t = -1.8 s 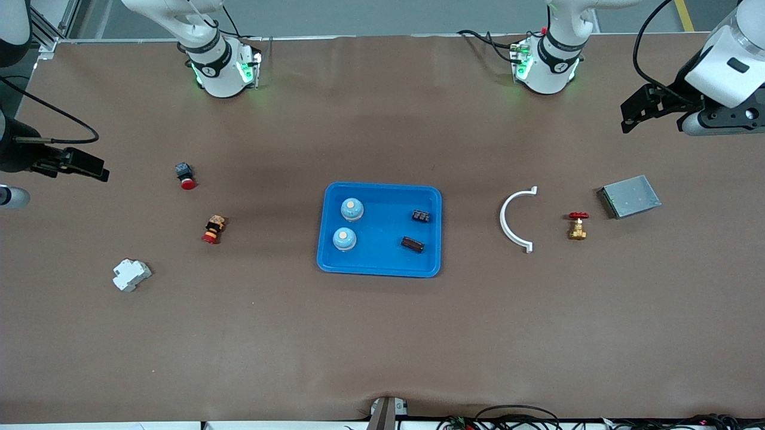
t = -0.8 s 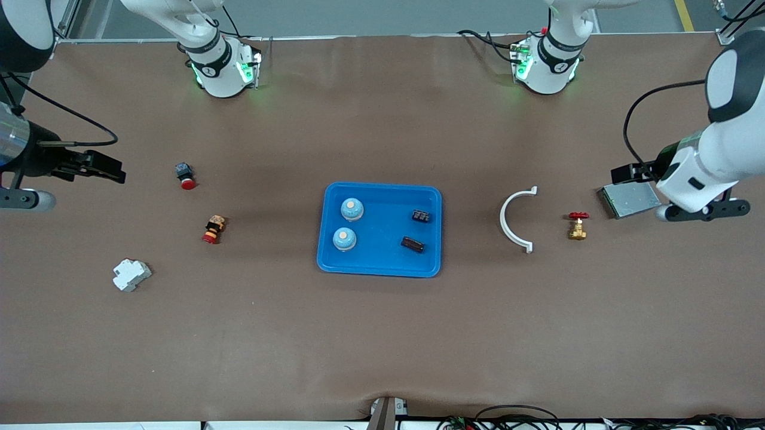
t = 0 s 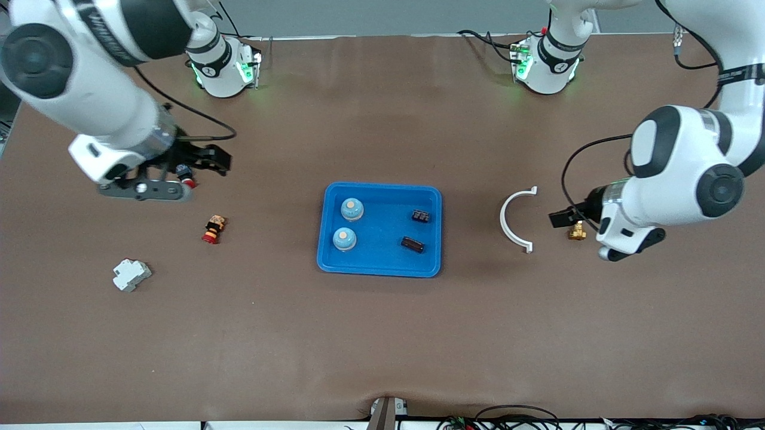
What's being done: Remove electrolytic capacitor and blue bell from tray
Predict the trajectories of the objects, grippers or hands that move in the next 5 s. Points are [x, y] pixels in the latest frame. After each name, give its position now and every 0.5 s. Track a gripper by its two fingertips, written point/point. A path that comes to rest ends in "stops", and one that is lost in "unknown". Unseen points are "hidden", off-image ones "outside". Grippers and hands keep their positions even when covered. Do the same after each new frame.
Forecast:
short black electrolytic capacitor: [421, 216] [421, 216] [421, 216] [421, 216] [421, 216] [421, 216] [421, 216] [429, 219] [460, 224] [509, 228] [548, 230]
robot's left gripper: [553, 218]/[585, 203] [491, 224]/[519, 204] [455, 230]/[471, 208] [435, 223]/[445, 201] [426, 229]/[432, 207] [420, 224]/[425, 205] [418, 225]/[421, 210] [420, 224]/[424, 214] [465, 231]/[470, 220] [516, 229]/[524, 219] [548, 231]/[556, 222]
robot's right gripper: [177, 169]/[223, 171] [235, 182]/[276, 184] [276, 192]/[314, 194] [300, 197]/[335, 200] [317, 196]/[350, 198] [325, 205]/[357, 207] [329, 209]/[360, 210] [333, 205]/[363, 206] [336, 205]/[367, 206] stops

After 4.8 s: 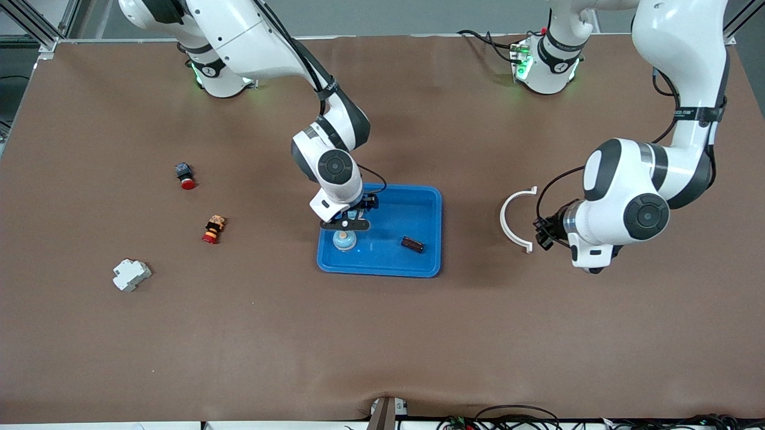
blue bell: [351, 209] [351, 209] [351, 209] [336, 208] [271, 216] [199, 231] [164, 242] [164, 246] [171, 248] [176, 249] [178, 250]
short black electrolytic capacitor: [543, 231] [558, 228] [562, 226] [557, 225] [548, 226] [541, 226] [541, 226] hidden [541, 226] stops
robot's left gripper: [539, 231]/[547, 222] [554, 226]/[562, 217] [559, 222]/[567, 213] [553, 220]/[561, 211] [547, 228]/[556, 218] [543, 241]/[563, 216] [527, 249]/[550, 223] [471, 239]/[497, 217] [424, 253]/[443, 228] [411, 255]/[422, 234] [408, 247]/[414, 234]
robot's right gripper: [338, 207]/[368, 207] [344, 208]/[365, 208] [344, 209]/[364, 209] [327, 203]/[349, 202] [255, 215]/[279, 208] [174, 238]/[196, 223] [141, 255]/[161, 237] [148, 257]/[165, 239] [161, 256]/[176, 239] [166, 256]/[181, 239] [168, 258]/[183, 241]

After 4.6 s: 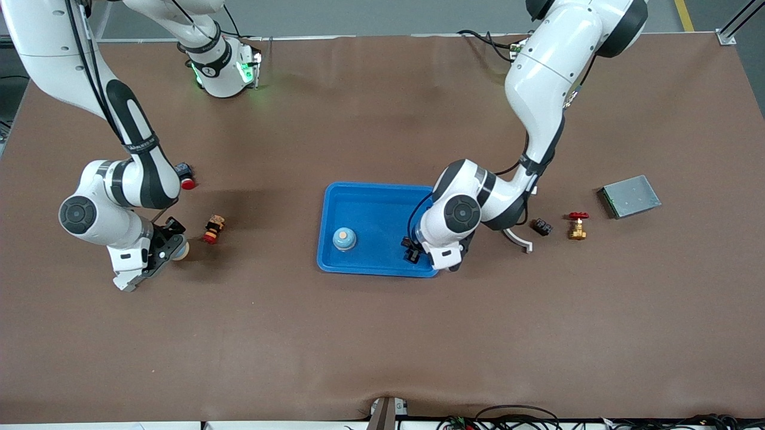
long dark brown electrolytic capacitor: [412, 245] [412, 245] [446, 246] [484, 247] [569, 245] [611, 244] [613, 251] [610, 258] stops
robot's left gripper: [408, 253]/[418, 233] [409, 246]/[413, 237] [418, 251]/[423, 241] [473, 246]/[480, 236] [566, 242]/[575, 234] [610, 241]/[620, 235] [613, 251]/[622, 247] [618, 257]/[641, 248] [640, 243]/[677, 232] [668, 206]/[711, 194] [658, 171]/[707, 162]
robot's right gripper: [167, 256]/[182, 240] [168, 258]/[183, 241] [166, 258]/[181, 241] [159, 259]/[182, 235] [162, 246]/[190, 226] [186, 236]/[221, 223] [233, 226]/[269, 220] [271, 235]/[306, 234] [298, 239]/[332, 240] [312, 244]/[344, 245] [321, 242]/[353, 243]

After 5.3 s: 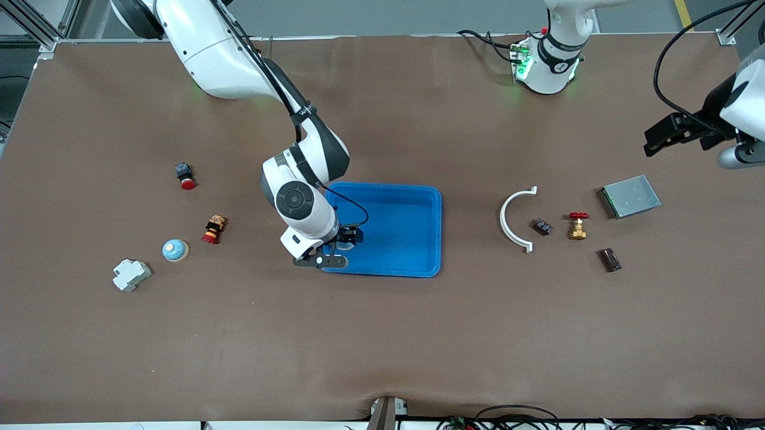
blue bell: [344, 239] [344, 239] [344, 239] [344, 239] [344, 239] [327, 241] [283, 249] [233, 259] [225, 258] [230, 252] [233, 250]
robot's left gripper: [648, 153]/[699, 146] [654, 143]/[704, 139] [637, 134]/[687, 132] [635, 133]/[685, 131] [635, 134]/[686, 133] [636, 136]/[687, 134] [636, 136]/[687, 134] [635, 136]/[685, 134] [635, 136]/[686, 134] [637, 142]/[687, 140] [636, 150]/[686, 148]
robot's right gripper: [323, 241]/[354, 241] [329, 239]/[360, 239] [330, 240]/[360, 240] [334, 242]/[360, 242] [337, 244]/[358, 243] [331, 243]/[353, 241] [273, 252]/[297, 243] [214, 268]/[236, 254] [215, 270]/[234, 255] [221, 255]/[240, 242] [225, 255]/[243, 242]

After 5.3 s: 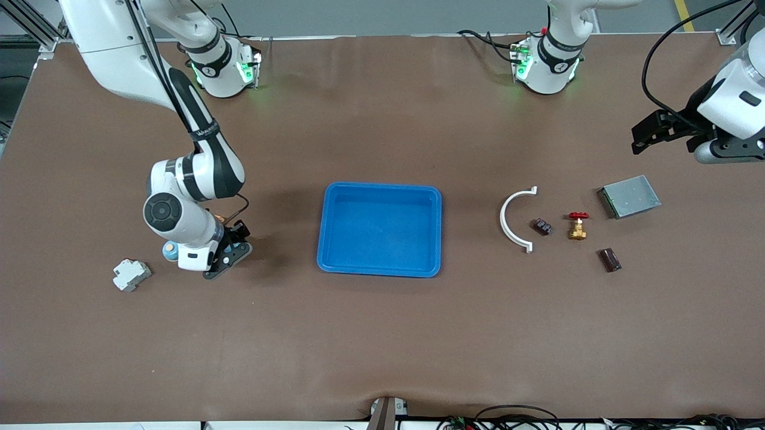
robot's right gripper: [226, 255]/[243, 242] [227, 256]/[245, 243] [229, 256]/[247, 243] [233, 256]/[251, 243] [233, 256]/[252, 243] [226, 256]/[253, 238] [203, 232]/[237, 221] [138, 212]/[176, 206] [79, 201]/[120, 198] [48, 182]/[94, 181] [48, 178]/[94, 178]

